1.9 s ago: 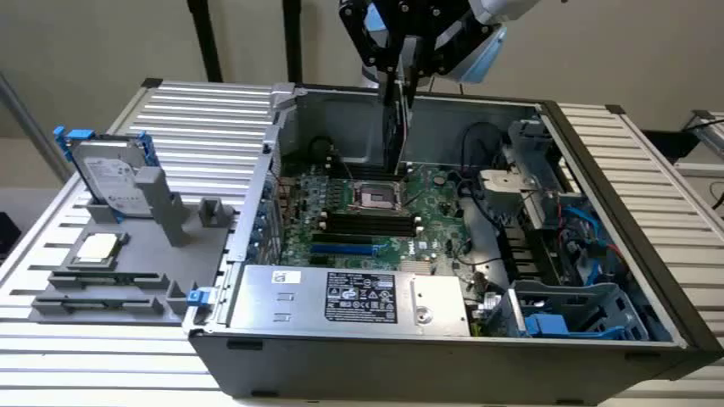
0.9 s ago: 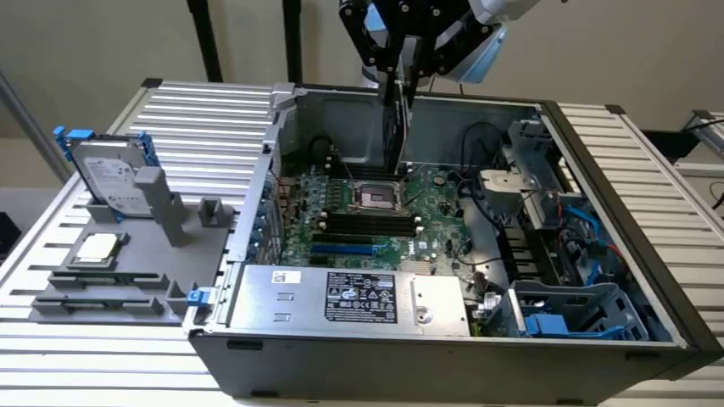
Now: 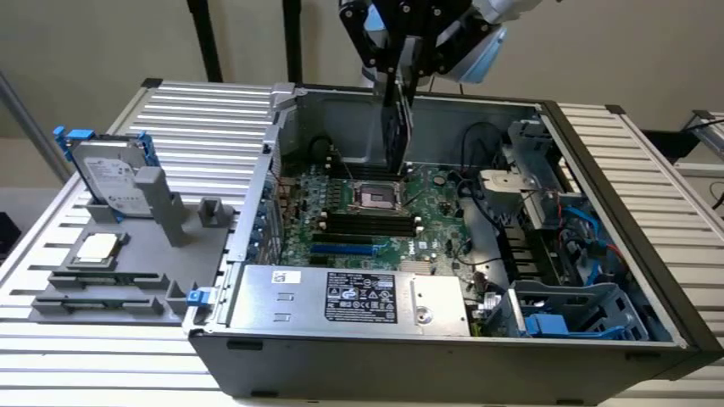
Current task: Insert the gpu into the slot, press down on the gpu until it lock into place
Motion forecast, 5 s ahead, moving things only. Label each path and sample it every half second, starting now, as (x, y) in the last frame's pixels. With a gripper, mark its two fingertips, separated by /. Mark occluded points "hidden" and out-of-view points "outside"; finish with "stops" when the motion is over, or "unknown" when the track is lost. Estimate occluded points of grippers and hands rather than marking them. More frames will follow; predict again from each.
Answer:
gripper: (402, 100)/(386, 99) (400, 100)/(385, 100) (400, 101)/(385, 101) (399, 101)/(385, 103) (399, 102)/(386, 105) (400, 103)/(387, 106) (400, 104)/(388, 108) (400, 105)/(389, 110) (401, 106)/(391, 111) stops

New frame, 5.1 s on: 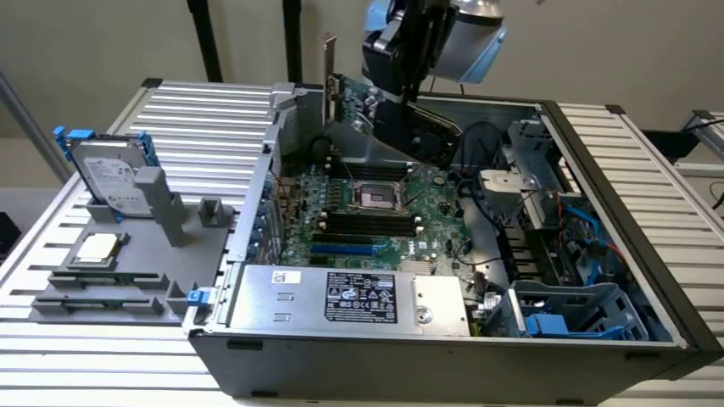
graphics card: (394, 120) (392, 122) (390, 124) (389, 126) (386, 128) (384, 132) (378, 140) (373, 149) (368, 158) (363, 167) (357, 178)
gripper: (400, 108)/(393, 115) (400, 110)/(393, 117) (398, 113)/(393, 120) (396, 115)/(393, 123) (394, 116)/(392, 125) (392, 118)/(391, 127) (389, 125)/(389, 135) (388, 138)/(389, 148) (381, 147)/(382, 157) (372, 155)/(372, 165) (365, 164)/(365, 174)

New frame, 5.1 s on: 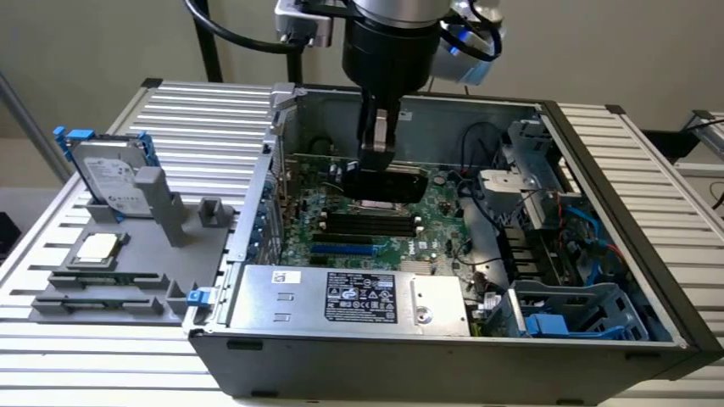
graphics card: (355, 180) (354, 185) (351, 190) (348, 197) (347, 202) (345, 207) (343, 212) (342, 216) (342, 219) (341, 222) (340, 225)
gripper: (365, 165)/(365, 176) (363, 172)/(363, 183) (361, 178)/(361, 189) (359, 184)/(358, 194) (357, 189)/(356, 200) (355, 195)/(355, 205) (355, 199)/(354, 210) (353, 202)/(353, 212) (351, 206)/(350, 216) (349, 211)/(349, 221) (348, 215)/(348, 225)

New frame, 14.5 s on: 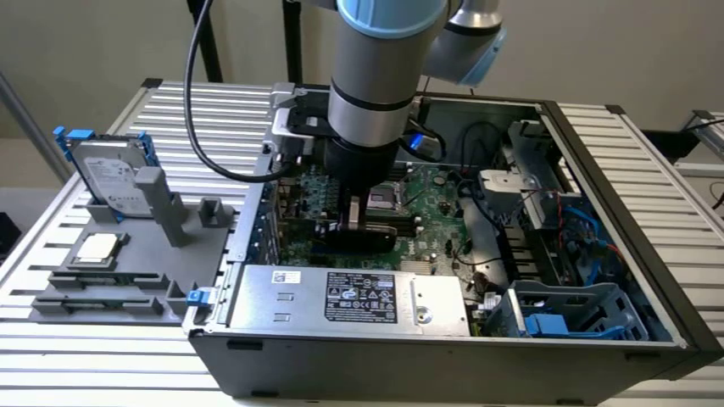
gripper: (345, 225)/(345, 234) (345, 225)/(345, 235) (345, 221)/(345, 236) (346, 210)/(345, 225) (346, 209)/(346, 214) (346, 211)/(346, 211) (346, 211)/(346, 211) (346, 211)/(346, 211) (344, 211)/(344, 211) (337, 210)/(337, 211) (337, 214)/(337, 214)

